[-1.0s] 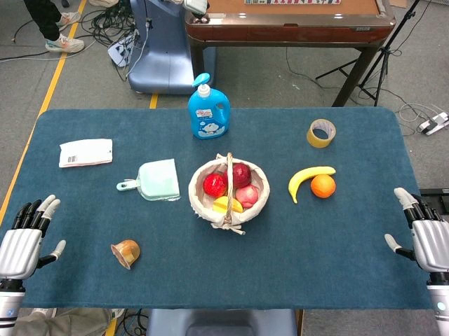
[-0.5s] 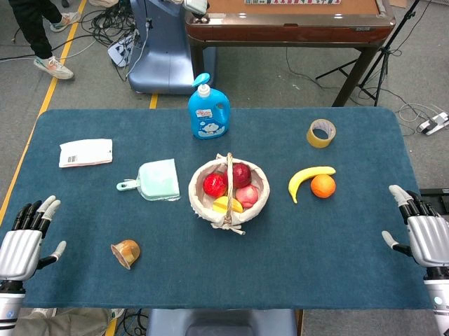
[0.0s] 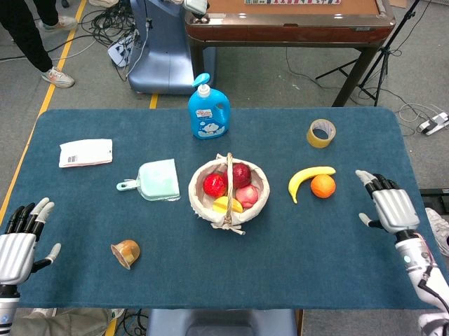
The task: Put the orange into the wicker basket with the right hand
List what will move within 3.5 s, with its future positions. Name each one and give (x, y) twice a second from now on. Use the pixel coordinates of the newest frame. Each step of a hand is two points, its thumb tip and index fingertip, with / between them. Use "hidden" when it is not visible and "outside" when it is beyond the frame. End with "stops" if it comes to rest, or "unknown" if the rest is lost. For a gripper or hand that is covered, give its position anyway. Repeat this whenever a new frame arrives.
orange: (323, 186) (323, 186) (316, 188) (289, 186) (263, 188) (243, 200) stops
left robot hand: (59, 245)/(53, 204) (54, 246)/(47, 206) (51, 248)/(44, 207) (50, 248)/(42, 207) (45, 249)/(36, 208) (41, 250)/(30, 209) (44, 249)/(34, 207) (48, 247)/(39, 206)
right robot hand: (361, 215)/(357, 171) (339, 202)/(333, 165) (320, 200)/(314, 170) (293, 199)/(286, 171) (273, 199)/(262, 165) (268, 204)/(255, 164) (314, 204)/(309, 163) (362, 217)/(364, 175)

